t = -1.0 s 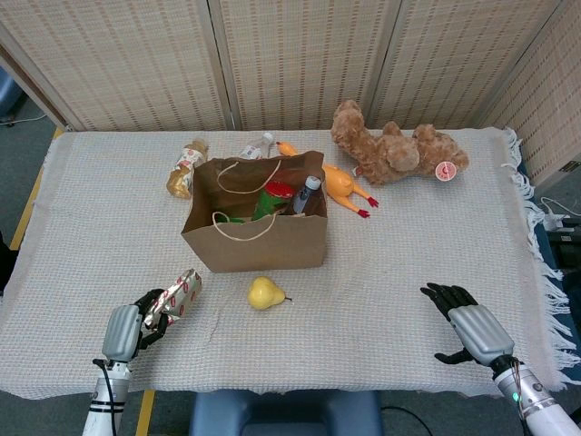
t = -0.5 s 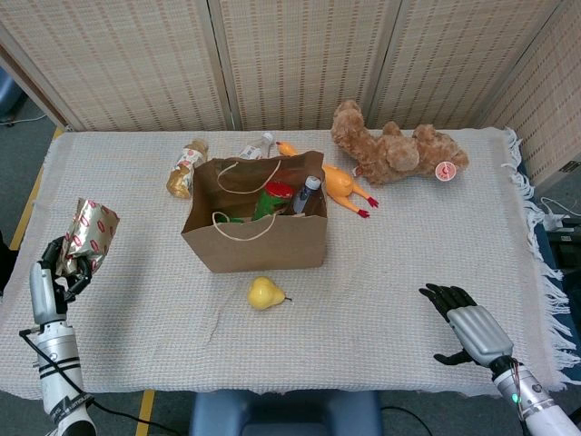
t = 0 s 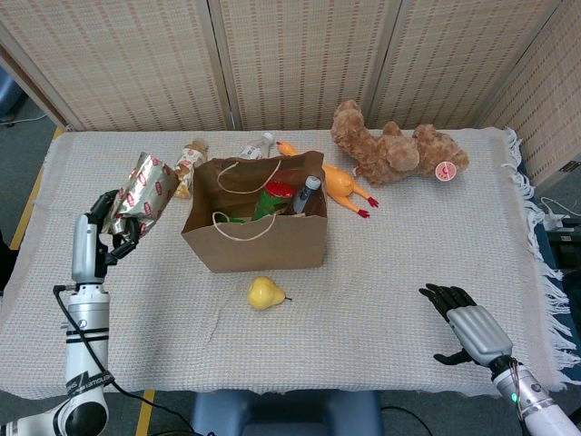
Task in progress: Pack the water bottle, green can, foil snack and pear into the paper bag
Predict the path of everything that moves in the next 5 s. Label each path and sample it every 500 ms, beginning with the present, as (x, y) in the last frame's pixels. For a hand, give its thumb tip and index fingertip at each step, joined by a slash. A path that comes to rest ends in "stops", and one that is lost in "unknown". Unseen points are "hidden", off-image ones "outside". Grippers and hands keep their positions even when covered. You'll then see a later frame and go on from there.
foil snack packet: (142, 195) (207, 163) (249, 214) (263, 233) stops
left robot hand: (133, 220)/(119, 192) (196, 183)/(192, 152) (237, 219)/(244, 178) (213, 223)/(217, 160) (131, 206)/(125, 163) (119, 279)/(132, 254) (187, 327)/(209, 291) (235, 337)/(266, 301) (252, 323)/(286, 293) (261, 318)/(293, 288) (264, 310)/(295, 281)

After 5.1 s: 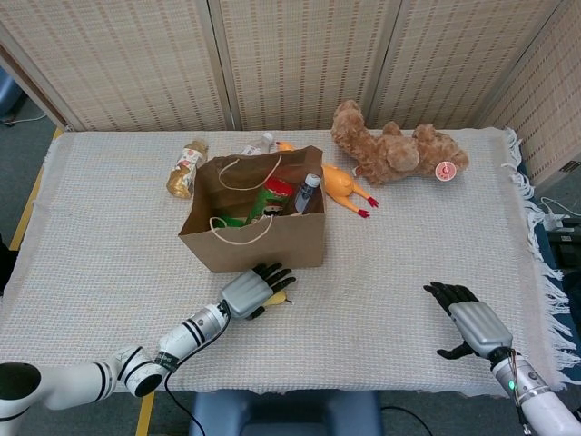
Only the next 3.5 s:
yellow pear: (266, 293) (255, 293) (186, 271) (104, 228) (143, 181) (234, 186) (260, 211) (244, 226)
left robot hand: (264, 309)/(295, 280) (251, 310)/(272, 286) (187, 286)/(200, 258) (113, 243)/(114, 210) (158, 197)/(151, 159) (244, 203)/(241, 163) (268, 223)/(260, 180) (260, 223)/(260, 169)

